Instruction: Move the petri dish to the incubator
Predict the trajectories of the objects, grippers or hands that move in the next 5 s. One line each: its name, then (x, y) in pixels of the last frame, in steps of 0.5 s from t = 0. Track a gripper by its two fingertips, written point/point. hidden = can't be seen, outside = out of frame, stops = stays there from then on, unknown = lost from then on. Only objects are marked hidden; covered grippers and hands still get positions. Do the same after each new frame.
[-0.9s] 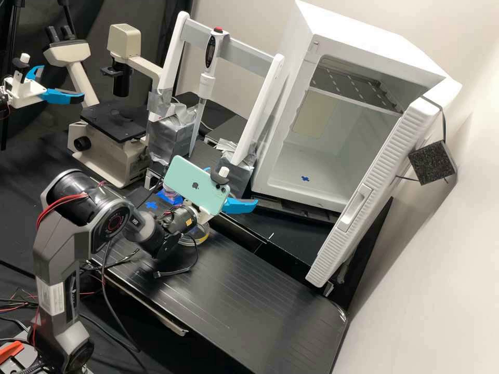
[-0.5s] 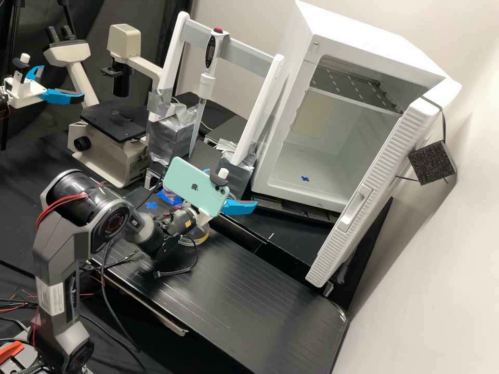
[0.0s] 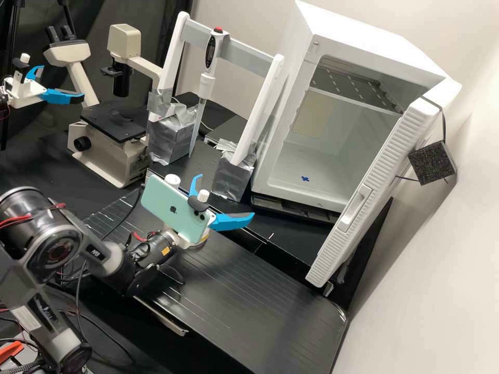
clear petri dish: (191, 225) (191, 225) (191, 225) (191, 225) (191, 225) (191, 225) (191, 225) (191, 225) (192, 225) (193, 225) (203, 223)
robot's right gripper: (250, 217)/(199, 179) (230, 220)/(174, 184) (225, 228)/(169, 195) (218, 236)/(158, 207) (216, 237)/(157, 210) (222, 239)/(164, 209) (220, 241)/(162, 213) (217, 233)/(171, 211) (219, 234)/(174, 211) (219, 235)/(174, 211) (229, 235)/(186, 207)

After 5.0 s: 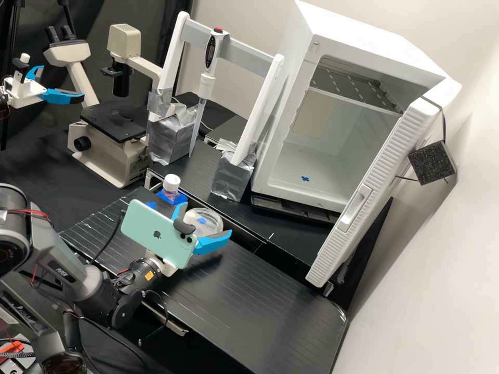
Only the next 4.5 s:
clear petri dish: (203, 223) (251, 220) (299, 193) hidden hidden hidden hidden (307, 175) stops
robot's right gripper: (229, 235)/(186, 207) (274, 236)/(237, 202) (321, 208)/(284, 175) (341, 199)/(306, 170) (330, 182)/(292, 160) (336, 184)/(289, 159) (335, 183)/(288, 160) (330, 189)/(282, 163) (324, 210)/(274, 178) (293, 238)/(244, 200)

